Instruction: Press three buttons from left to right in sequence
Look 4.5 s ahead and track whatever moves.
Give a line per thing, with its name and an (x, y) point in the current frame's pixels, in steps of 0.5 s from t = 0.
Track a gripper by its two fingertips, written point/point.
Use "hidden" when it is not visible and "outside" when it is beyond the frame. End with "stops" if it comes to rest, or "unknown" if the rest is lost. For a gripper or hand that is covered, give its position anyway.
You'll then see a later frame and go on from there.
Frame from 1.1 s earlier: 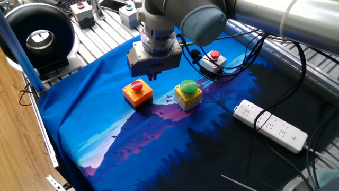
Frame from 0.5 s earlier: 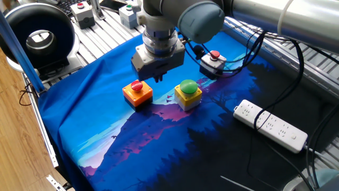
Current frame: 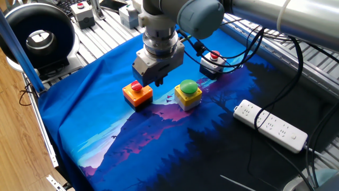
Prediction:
robot gripper: (157, 86)/(162, 84) (155, 86)/(158, 83) (149, 86)/(152, 83) (142, 85)/(146, 82) (139, 85)/(142, 82) (137, 85)/(141, 83) (136, 88)/(140, 86) stops

